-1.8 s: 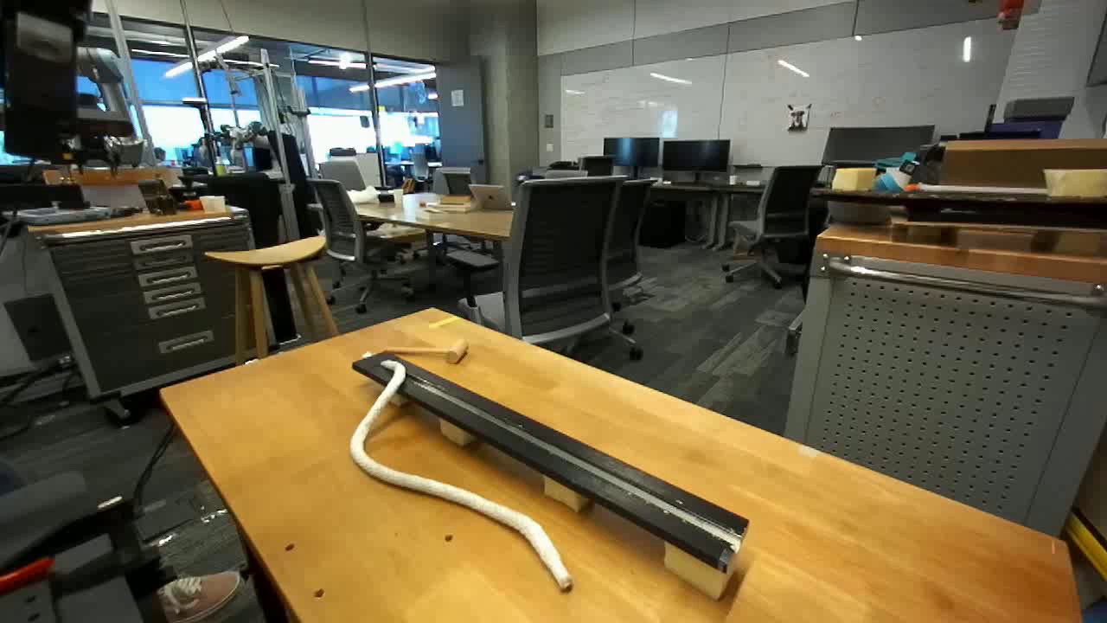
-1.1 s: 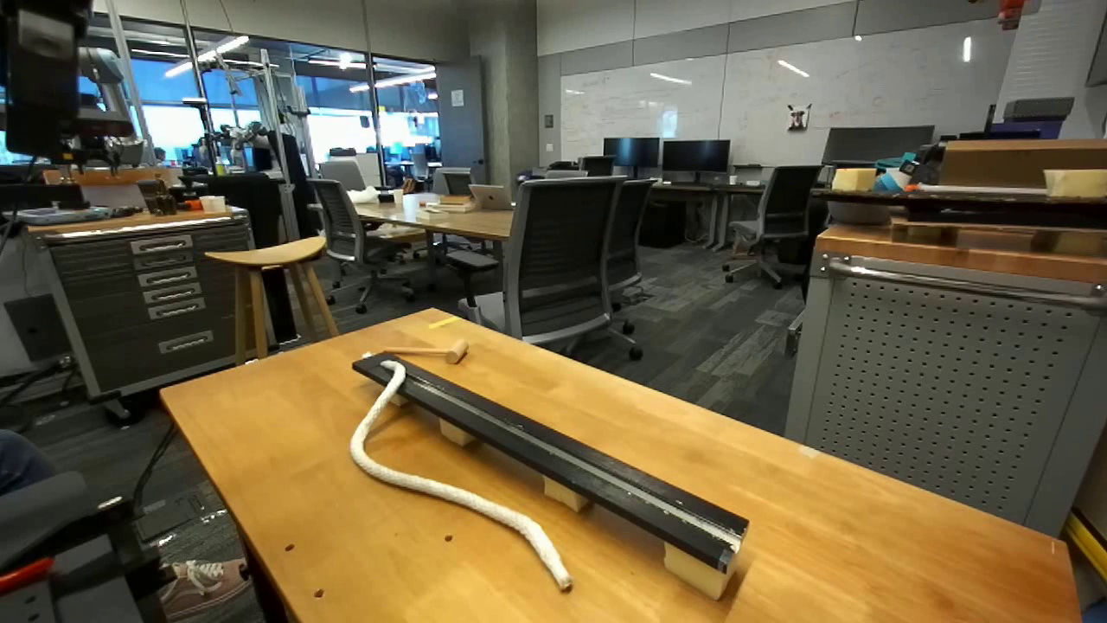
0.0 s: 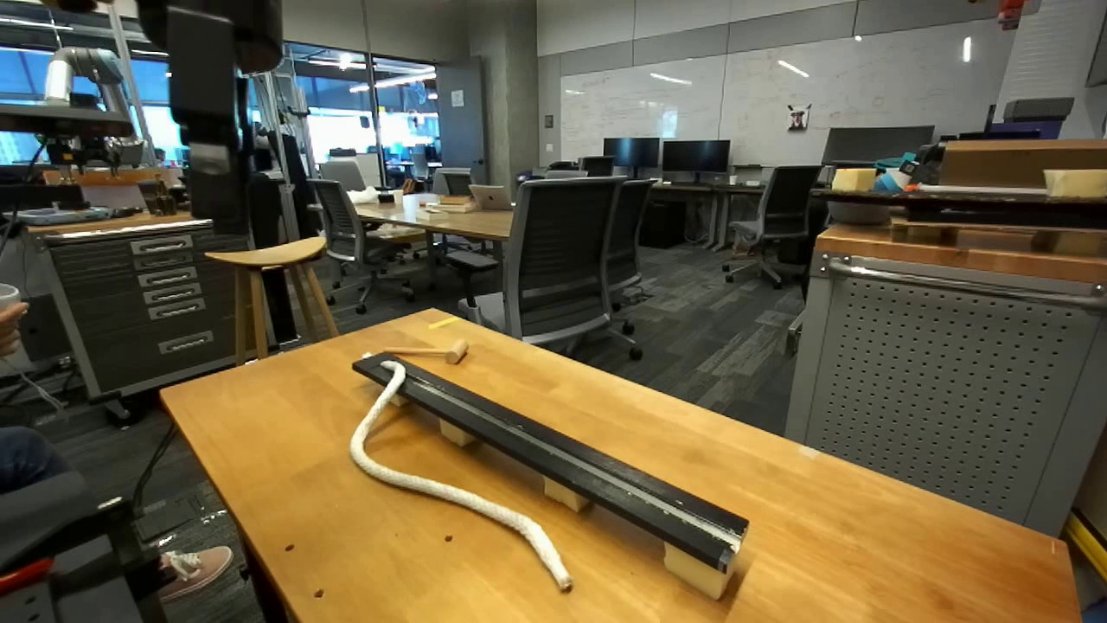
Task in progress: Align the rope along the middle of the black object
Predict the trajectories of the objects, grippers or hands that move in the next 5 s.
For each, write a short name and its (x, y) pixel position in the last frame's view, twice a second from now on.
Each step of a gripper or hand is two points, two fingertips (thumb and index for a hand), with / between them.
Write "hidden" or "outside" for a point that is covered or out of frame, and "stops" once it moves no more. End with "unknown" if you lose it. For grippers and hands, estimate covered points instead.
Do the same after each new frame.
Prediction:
white VR controller: (3, 306) (10, 342) (16, 377) (32, 405) (54, 427) (65, 451) (78, 464) (66, 472) (62, 488) (40, 392) (20, 310)
human hand: (3, 308)/(28, 306) (9, 346)/(38, 342) (15, 384)/(48, 378) (24, 413)/(60, 410) (35, 434)/(74, 440) (40, 453)/(76, 466) (50, 464)/(74, 479) (38, 473)/(60, 489) (31, 486)/(55, 502) (28, 395)/(62, 396) (24, 315)/(65, 305)
gripper: (222, 216)/(236, 234) (358, 273)/(377, 266) (444, 337)/(474, 310) (457, 409)/(506, 373) (466, 454)/(521, 416) (476, 483)/(541, 448) (493, 506)/(562, 476) (504, 529)/(572, 500) (508, 525)/(578, 499) (507, 520)/(577, 498) (528, 531)/(594, 500)

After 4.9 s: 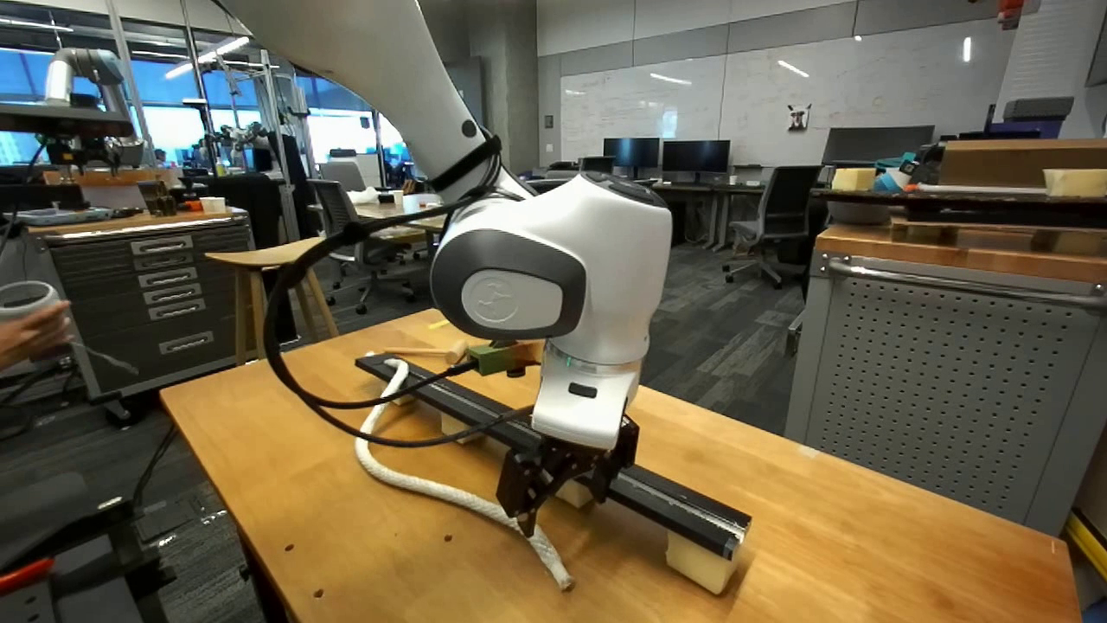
white rope: (439, 481) (439, 481) (438, 481) (438, 481) (438, 482) (443, 483) (469, 485) (494, 479) (514, 451) (525, 440) (529, 444)
white VR controller: (21, 310) (13, 312) (5, 315) (3, 325) (2, 336) hidden hidden (25, 264) (54, 271) (63, 291) (63, 295)
human hand: (26, 315)/(67, 305) (15, 315)/(47, 308) (5, 315)/(27, 311) (3, 325)/(22, 322) (1, 336)/(17, 333) (2, 325)/(14, 323) (11, 292)/(31, 283) (27, 265)/(54, 251) (55, 274)/(84, 259) (65, 293)/(93, 279) (65, 297)/(93, 282)
gripper: (527, 530)/(594, 499) (506, 546)/(576, 517) (481, 563)/(557, 539) (518, 566)/(582, 547) (541, 581)/(561, 575) (548, 585)/(557, 582) outside (611, 575)/(621, 569) (666, 503)/(675, 496) (678, 517)/(686, 512) (685, 542)/(694, 536)

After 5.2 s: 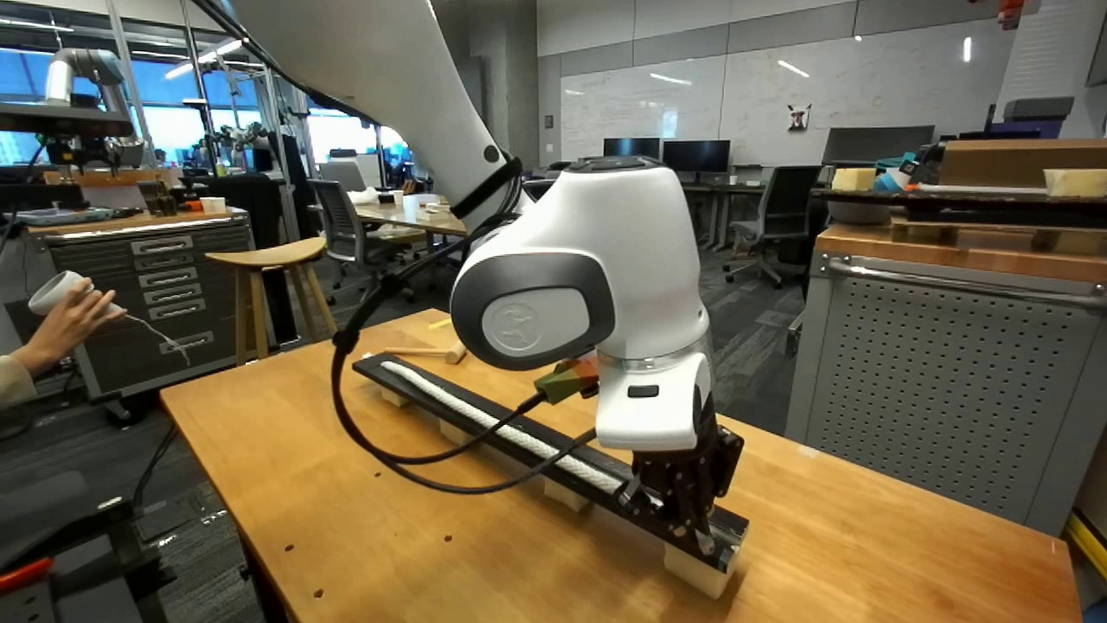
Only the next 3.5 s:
white VR controller: (62, 296) (62, 299) (55, 313) (53, 311) (50, 308) (27, 274) (0, 246) hidden
human hand: (64, 298)/(92, 282) (62, 300)/(88, 283) (55, 311)/(80, 294) (53, 310)/(76, 290) (50, 306)/(71, 286) (28, 275)/(51, 255) (0, 244)/(7, 223) outside
gripper: (690, 543)/(698, 537) (704, 535)/(711, 528) (707, 540)/(714, 533) (710, 537)/(717, 530) (712, 542)/(731, 519) (704, 555)/(751, 494) (685, 537)/(738, 471) (555, 571)/(617, 499)

